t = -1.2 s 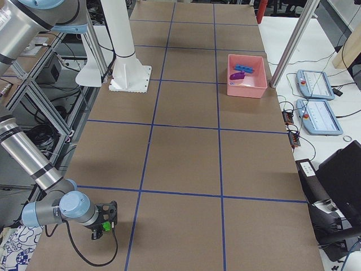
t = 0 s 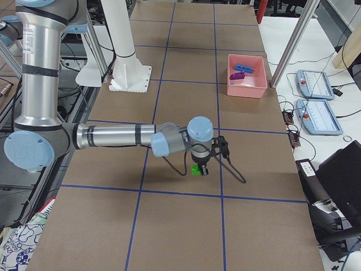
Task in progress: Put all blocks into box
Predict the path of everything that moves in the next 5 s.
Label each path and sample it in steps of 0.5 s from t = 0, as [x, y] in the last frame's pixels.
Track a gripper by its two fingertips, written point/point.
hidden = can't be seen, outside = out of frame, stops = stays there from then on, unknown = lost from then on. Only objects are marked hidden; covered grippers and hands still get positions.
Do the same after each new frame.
green block: [197, 170] [219, 123] [234, 85] [239, 74] [243, 65] [240, 71] [237, 77] [234, 82] stops
robot's right gripper: [201, 164]/[203, 171] [228, 118]/[230, 124] [237, 83]/[237, 88] [244, 66]/[244, 69] [245, 62]/[244, 65] [240, 63]/[239, 67] [245, 61]/[245, 69] [249, 65]/[250, 74] [251, 86]/[255, 97] [236, 126]/[242, 140] [199, 157]/[202, 175]

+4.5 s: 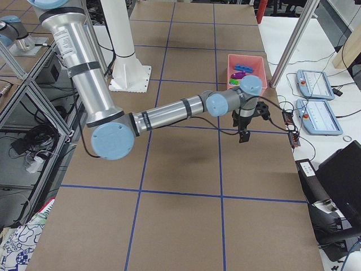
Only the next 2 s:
robot's right gripper: [234, 129]/[240, 143] [197, 158]/[200, 176] [185, 165]/[189, 183] [182, 168]/[185, 186] [180, 167]/[183, 185]

